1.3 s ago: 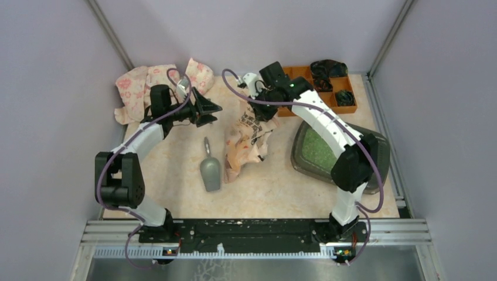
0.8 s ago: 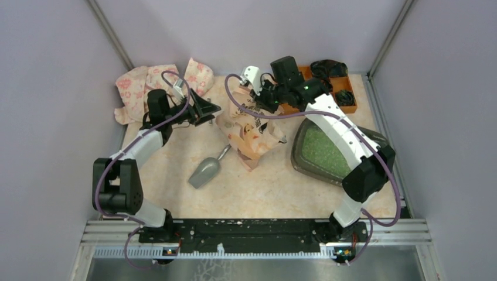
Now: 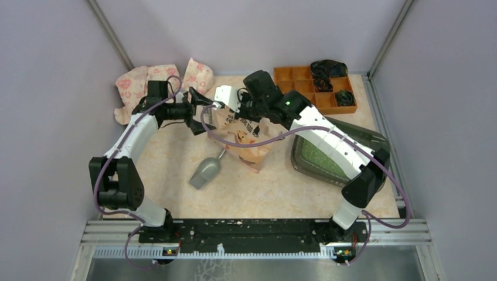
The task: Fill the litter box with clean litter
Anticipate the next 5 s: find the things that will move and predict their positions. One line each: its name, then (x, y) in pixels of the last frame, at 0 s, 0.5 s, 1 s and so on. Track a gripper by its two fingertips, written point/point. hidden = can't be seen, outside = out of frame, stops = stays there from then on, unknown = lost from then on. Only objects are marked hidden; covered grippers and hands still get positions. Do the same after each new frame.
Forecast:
peach printed cat litter bag: (245, 137) (244, 137) (243, 137) (242, 137) (241, 137) (241, 136) (243, 133) (246, 133) (250, 135) (256, 132) (265, 123)
robot's left gripper: (215, 126)/(219, 105) (215, 140)/(220, 118) (220, 140)/(220, 140) (220, 141)/(220, 141) (220, 139)/(220, 139) (220, 138)/(220, 138) (216, 125)/(216, 125) (210, 119)/(212, 104) (213, 117)/(214, 103) (221, 114)/(222, 101) (220, 113)/(222, 100)
robot's right gripper: (243, 111)/(243, 110) (233, 117)/(233, 116) (230, 126)/(231, 117) (281, 110)/(297, 101) (264, 144)/(275, 130) (257, 132)/(259, 128) (263, 131)/(263, 131) (271, 131)/(272, 131) (271, 133)/(271, 133) (260, 143)/(266, 133) (249, 123)/(258, 110)

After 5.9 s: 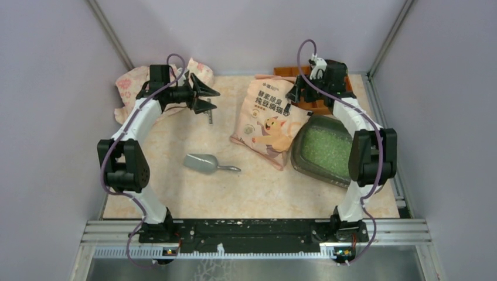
peach printed cat litter bag: (269, 121) (269, 121) (268, 122) (265, 125) (264, 132) (264, 133) (263, 134) (263, 135) (263, 137) stops
robot's left gripper: (217, 106)/(220, 94) (212, 110)/(218, 99) (220, 107)/(231, 101) (217, 104)/(231, 101) (220, 109)/(235, 108) (228, 139)/(243, 132) (232, 146)/(247, 132) (234, 144)/(246, 129) (238, 147)/(249, 132) (233, 139)/(243, 124) (232, 134)/(238, 124)
robot's right gripper: (286, 95)/(299, 94) (277, 95)/(283, 94) (274, 102)/(275, 101) (265, 106)/(265, 106) (260, 118)/(260, 118) (259, 124)/(259, 124) (259, 122)/(259, 122) (258, 126)/(258, 126) stops

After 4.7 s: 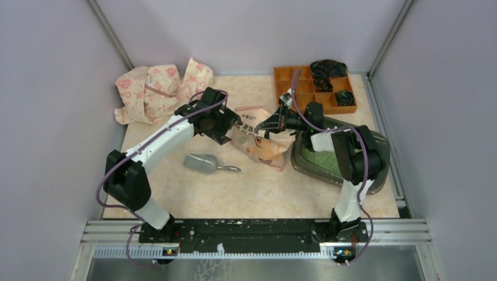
peach printed cat litter bag: (262, 137) (262, 142) (248, 139) (241, 134) (240, 132) (241, 131) (241, 132) (241, 132) (240, 134) (239, 136) (238, 138)
robot's left gripper: (231, 138)/(240, 122) (236, 126)/(236, 126) (220, 123)/(220, 123) (210, 118)/(213, 114) (209, 117)/(212, 114) (208, 115)/(210, 112) (207, 114)/(209, 111) (208, 114)/(210, 111) (210, 113)/(212, 111) (208, 117)/(215, 108) (217, 120)/(220, 117)
robot's right gripper: (256, 127)/(256, 127) (256, 127)/(256, 129) (262, 94)/(270, 98) (260, 140)/(271, 124) (247, 123)/(256, 106) (253, 125)/(260, 111) (254, 122)/(263, 107) (255, 121)/(264, 105) (252, 130)/(260, 115) (250, 134)/(254, 126) (246, 138)/(248, 135)

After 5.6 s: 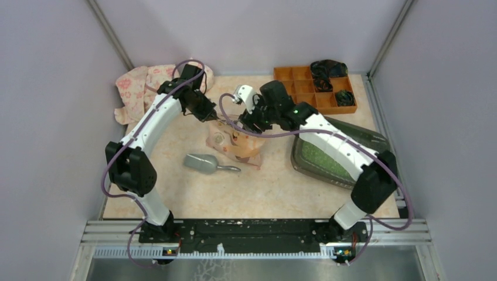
peach printed cat litter bag: (236, 140) (235, 142) (233, 142) (232, 143) (233, 150) (232, 152) (232, 151) (231, 151) (225, 165) stops
grey scoop: (208, 164) (208, 164) (208, 164) (208, 164) (208, 164) (208, 164) (208, 164) (208, 164) (201, 170) stops
robot's left gripper: (216, 118)/(216, 118) (215, 118)/(215, 118) (215, 117)/(215, 117) (214, 117)/(214, 117) (211, 126)/(211, 126) (210, 127)/(210, 127) (205, 128)/(210, 123) (200, 130)/(208, 123) (203, 141)/(203, 141) (199, 142)/(199, 142) (196, 144)/(196, 144)
robot's right gripper: (247, 129)/(254, 116) (243, 139)/(249, 126) (245, 140)/(249, 130) (243, 136)/(243, 136) (241, 143)/(243, 138) (236, 141)/(238, 135) (235, 141)/(235, 141) (230, 144)/(230, 144) (220, 167)/(220, 166) (231, 130)/(234, 126) (216, 104)/(222, 101)

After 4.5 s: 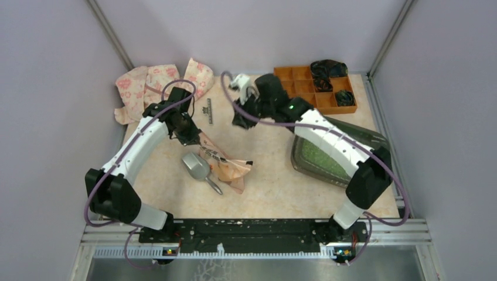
peach printed cat litter bag: (226, 164) (224, 164) (222, 165) (221, 165) (221, 165) (222, 165) (226, 161) (230, 156) stops
thin grey bag clip: (209, 111) (209, 111) hidden hidden hidden hidden hidden (234, 118) stops
robot's left gripper: (198, 142)/(198, 142) (196, 144)/(196, 144) (193, 145)/(193, 145) (192, 145)/(192, 145) (192, 145)/(192, 145) (193, 145)/(193, 145) (194, 143)/(196, 141) (195, 135)/(204, 129) (192, 127)/(205, 120) (185, 123)/(201, 115) (185, 121)/(201, 114)
robot's right gripper: (232, 124)/(235, 120) (216, 105)/(222, 103) (209, 104)/(221, 98) (202, 119)/(215, 109) (209, 114)/(218, 107) (217, 112)/(219, 110) (241, 121)/(242, 121) (246, 108)/(248, 107) (244, 116)/(248, 112) (239, 117)/(246, 112) (240, 119)/(248, 113)

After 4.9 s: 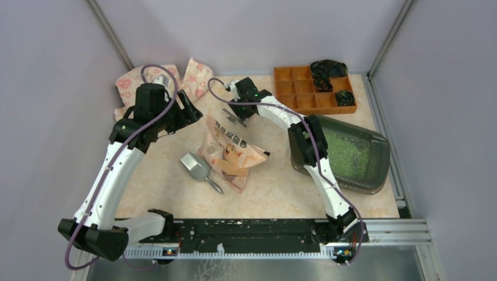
peach printed cat litter bag: (231, 154) (231, 154) (231, 154) (231, 154) (231, 154) (231, 154) (228, 159) (223, 164) stops
robot's left gripper: (185, 121)/(201, 114) (186, 121)/(201, 114) (184, 120)/(199, 113) (186, 122)/(201, 115) (194, 108)/(209, 101) (194, 111)/(209, 103) (191, 117)/(205, 109) (198, 131)/(209, 124) (203, 145)/(207, 143) stops
robot's right gripper: (240, 119)/(249, 112) (246, 121)/(247, 120) (263, 113)/(263, 113) (252, 96)/(257, 93) (228, 122)/(232, 118) (224, 142)/(225, 139) (218, 149)/(219, 146) (214, 151)/(215, 148) (218, 143)/(221, 139) (223, 127)/(230, 118) (230, 123)/(235, 118)

